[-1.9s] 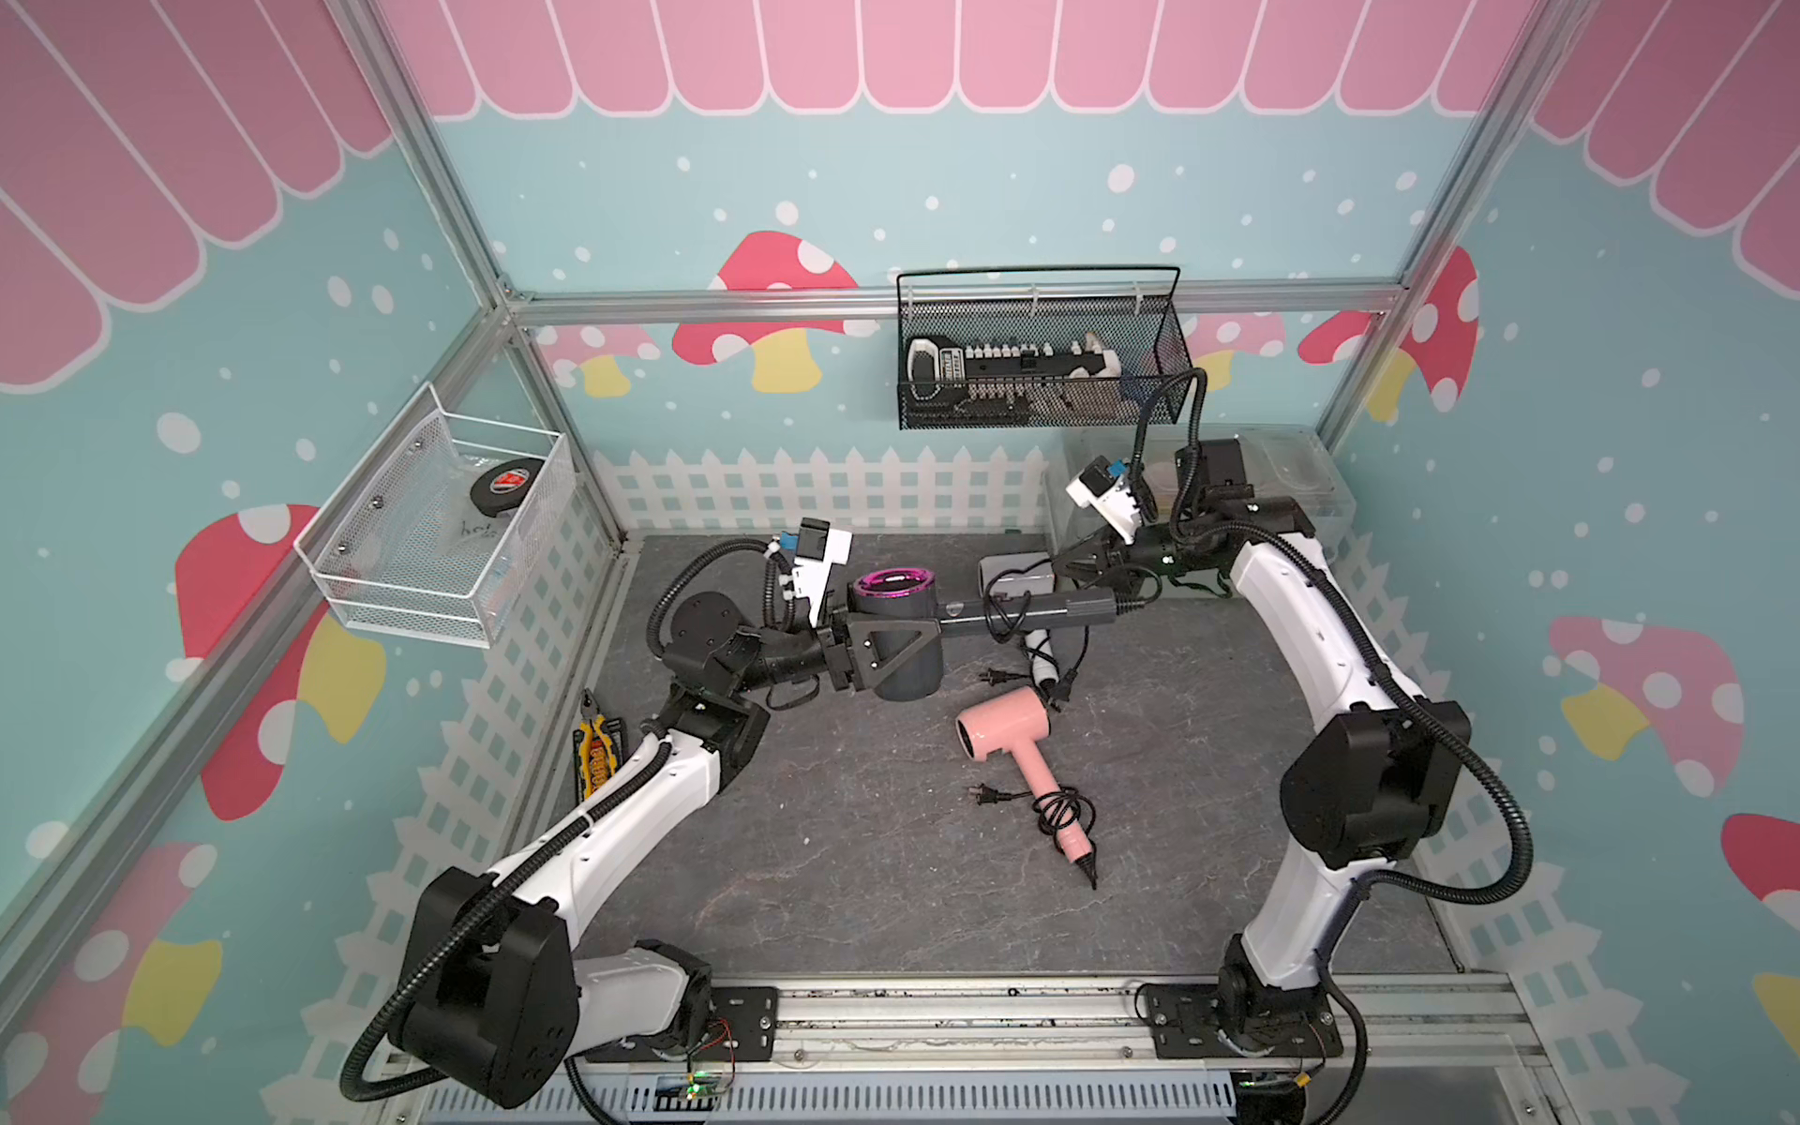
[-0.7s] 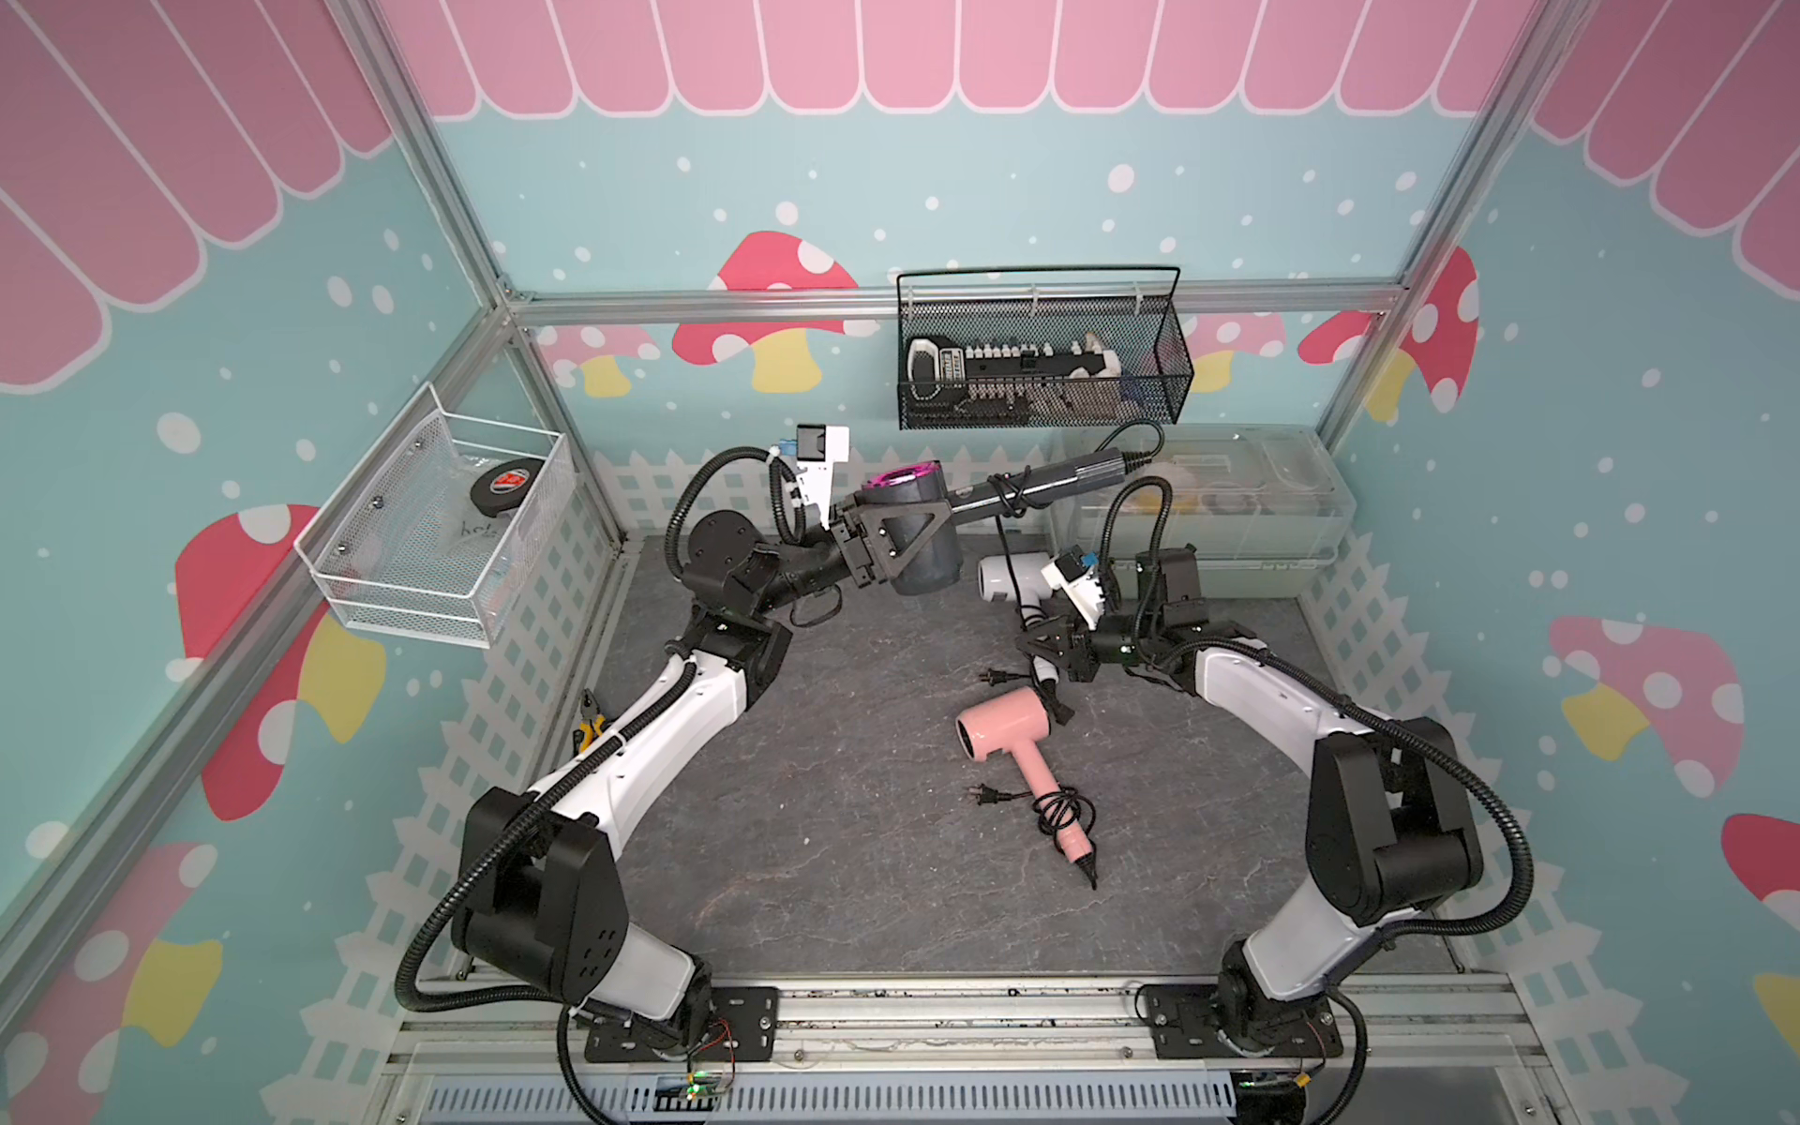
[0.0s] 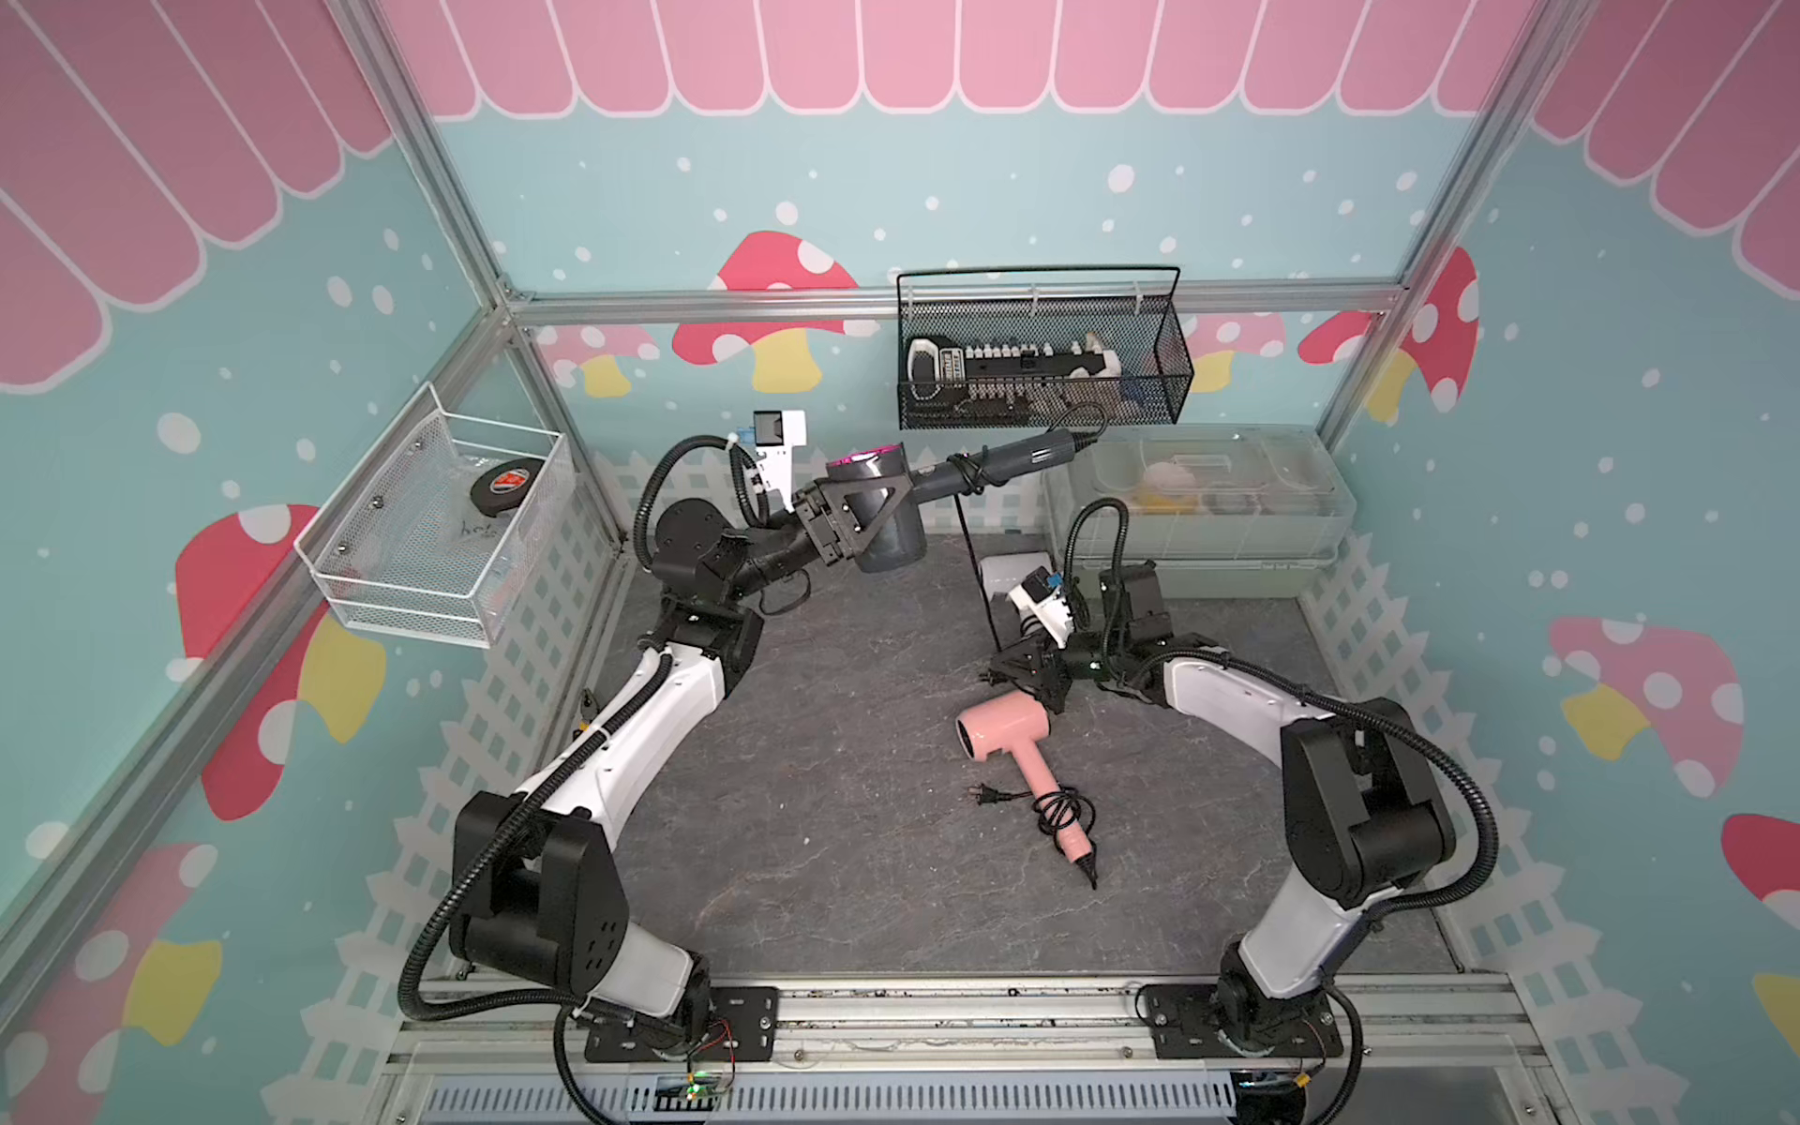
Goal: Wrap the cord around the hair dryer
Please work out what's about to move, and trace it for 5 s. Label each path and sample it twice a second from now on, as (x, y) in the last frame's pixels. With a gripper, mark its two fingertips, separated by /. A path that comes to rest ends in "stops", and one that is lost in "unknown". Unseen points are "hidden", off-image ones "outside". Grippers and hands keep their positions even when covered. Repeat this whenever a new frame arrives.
dark gray hair dryer with magenta ring and black cord: (942, 489) (922, 472) (847, 467) (900, 562) (990, 678) (988, 656) (982, 622) (958, 553) (941, 573) (951, 636) (963, 685)
left gripper: (908, 487)/(892, 478) (889, 472)/(872, 464) (838, 467)/(816, 458) (886, 568)/(861, 554) (970, 683)/(970, 655) (962, 662)/(956, 637) (950, 627)/(938, 606) (926, 554)/(911, 540) (926, 574)/(906, 560) (940, 640)/(930, 617) (952, 692)/(951, 664)
right gripper: (993, 667)/(993, 658) (1001, 683)/(1001, 675) (993, 720)/(993, 709) (1057, 605)/(1060, 596) (1060, 546)/(1063, 537) (1071, 567)/(1072, 559) (1074, 599)/(1074, 591) (1032, 667)/(1033, 658) (1000, 681)/(1003, 672) (986, 656)/(989, 648) (986, 647)/(989, 639)

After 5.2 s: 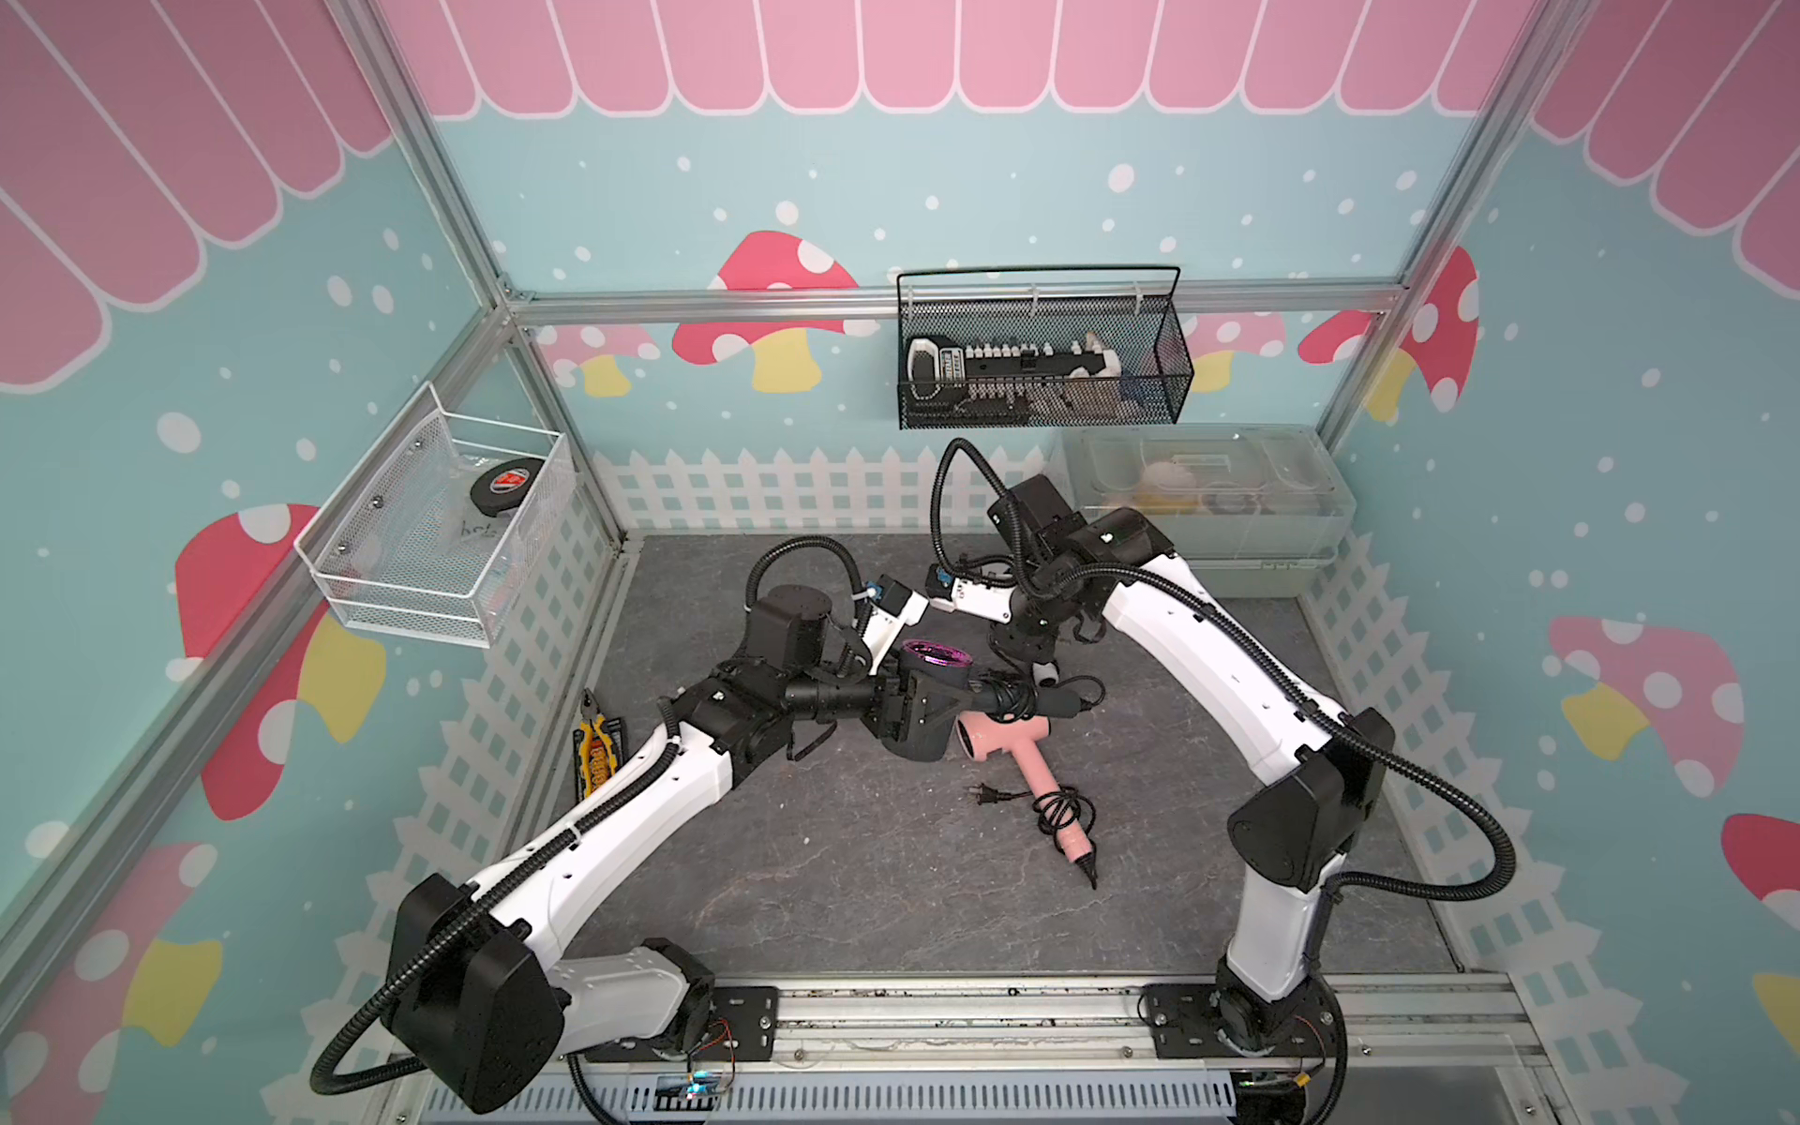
right gripper: (993, 650)/(996, 641) (987, 677)/(990, 669) (988, 674)/(990, 666) (994, 664)/(996, 655) (1000, 652)/(1003, 643) (1019, 631)/(1020, 619) (1057, 632)/(1050, 613) (1080, 667)/(1070, 641) (1073, 693)/(1064, 658) (1061, 697)/(1053, 661) (1079, 703)/(1070, 666)

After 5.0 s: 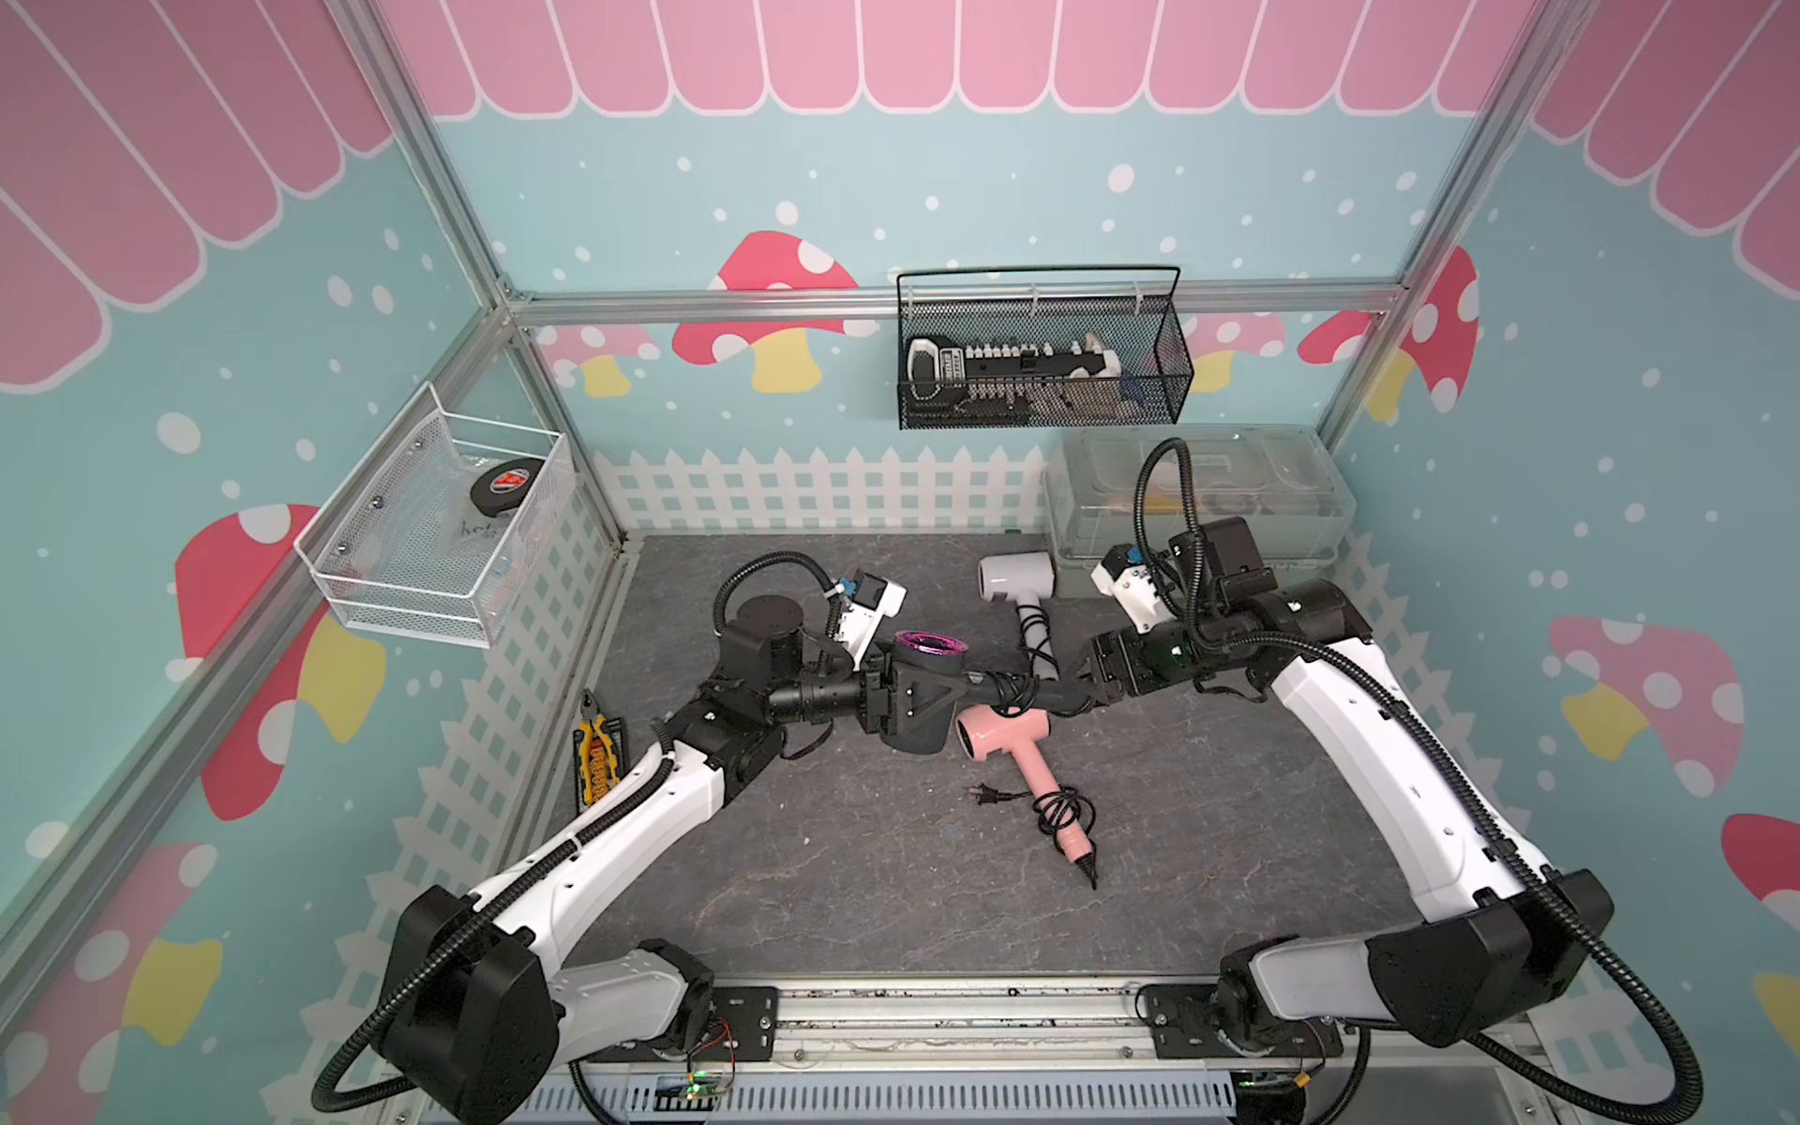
dark gray hair dryer with magenta ring and black cord: (970, 695) (967, 698) (967, 700) (968, 699) (971, 695) (971, 700) (967, 711) (945, 720) (904, 727) (863, 735) (838, 739)
left gripper: (962, 689)/(956, 664) (956, 695)/(953, 670) (956, 698)/(954, 672) (958, 699)/(957, 671) (963, 695)/(960, 669) (961, 700)/(961, 674) (954, 711)/(960, 684) (927, 713)/(930, 678) (877, 702)/(869, 654) (827, 692)/(808, 630) (815, 691)/(830, 633)
right gripper: (1080, 703)/(1072, 667) (1082, 709)/(1074, 674) (1065, 709)/(1059, 667) (1046, 712)/(1033, 678) (1012, 723)/(1001, 696) (998, 727)/(988, 701) (983, 737)/(973, 710) (957, 741)/(946, 715) (916, 737)/(906, 716) (874, 733)/(866, 717) (844, 729)/(838, 715)

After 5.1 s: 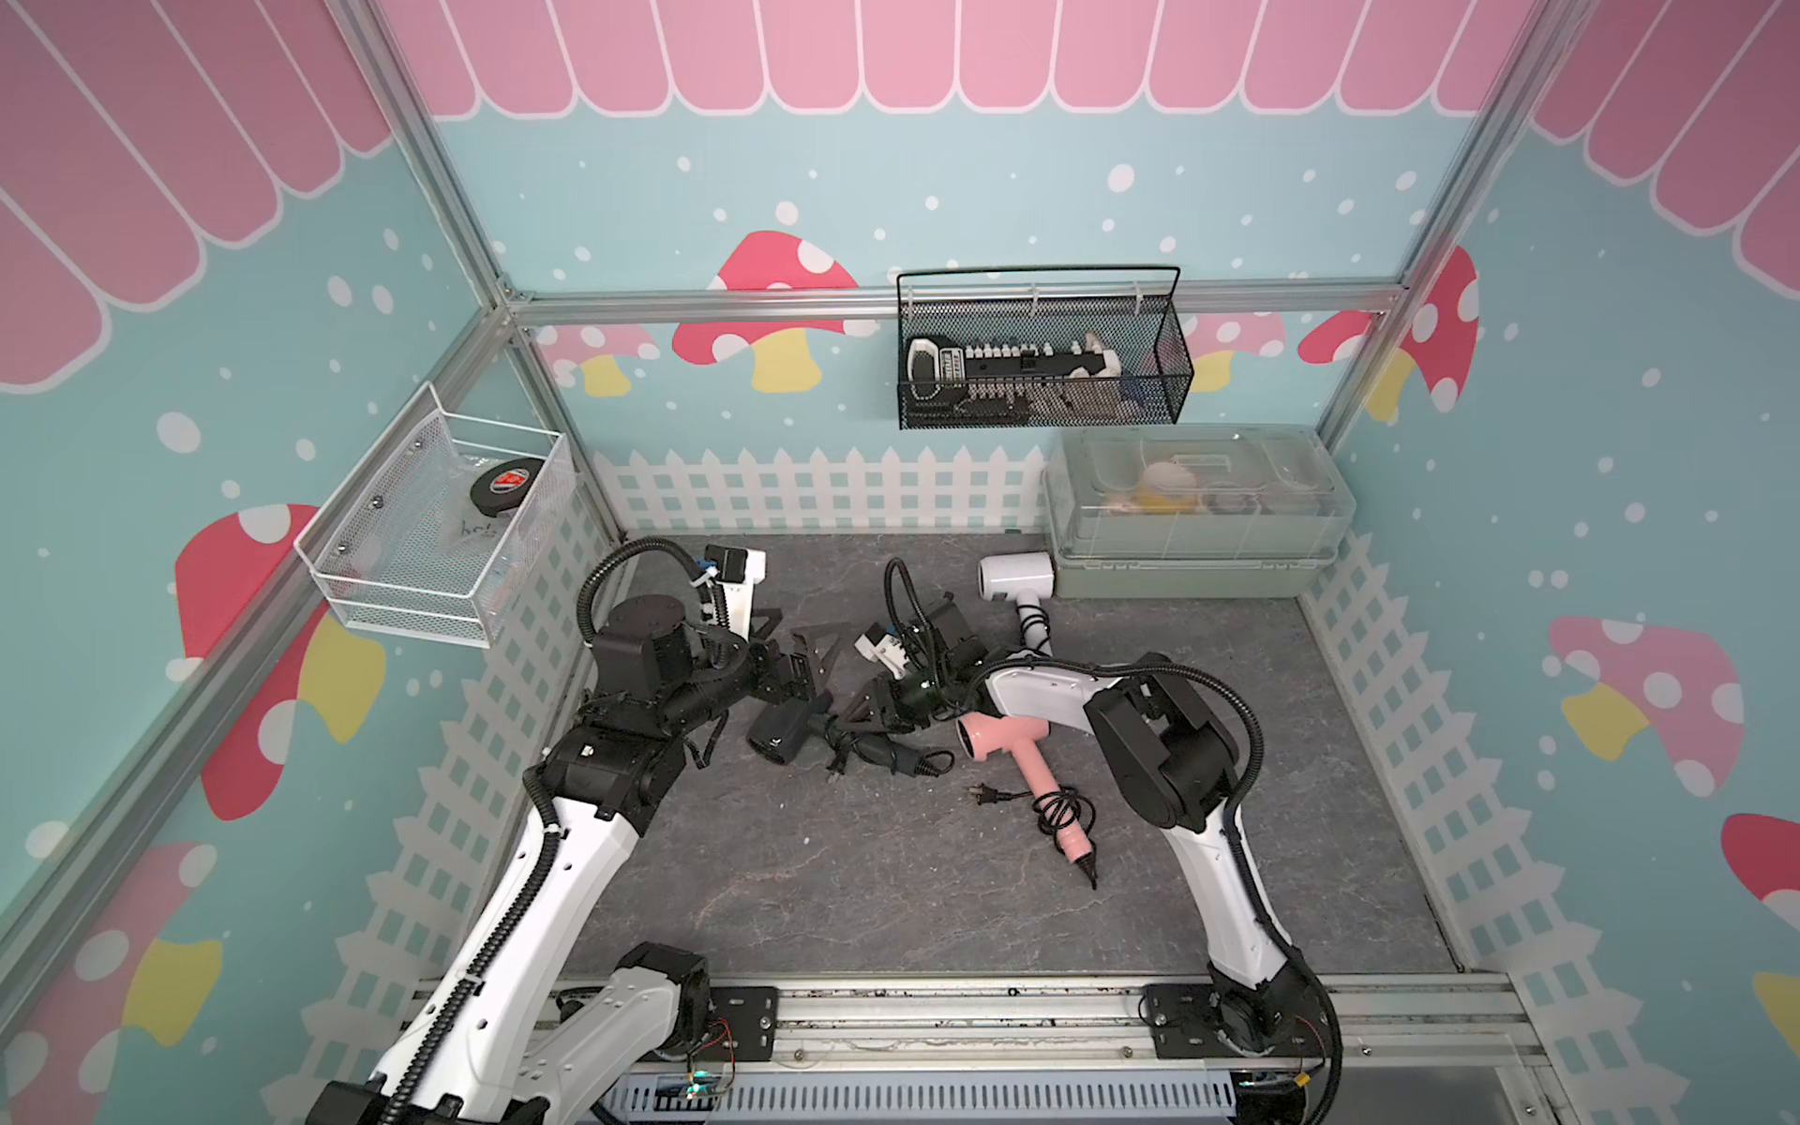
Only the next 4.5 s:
left gripper: (816, 692)/(838, 636) (813, 700)/(838, 641) (804, 692)/(830, 627) (754, 698)/(744, 645) (726, 700)/(705, 650) (721, 701)/(698, 650) (722, 708)/(699, 654) (731, 715)/(710, 660) (749, 714)/(732, 661) (765, 714)/(751, 664)
right gripper: (841, 728)/(835, 714) (852, 745)/(844, 726) (872, 728)/(832, 717) (1013, 679)/(987, 645) (1107, 714)/(1094, 667) (1153, 741)/(1143, 693) (1162, 740)/(1157, 690) (1167, 742)/(1172, 688) (1160, 738)/(1164, 685) (1150, 737)/(1153, 683)

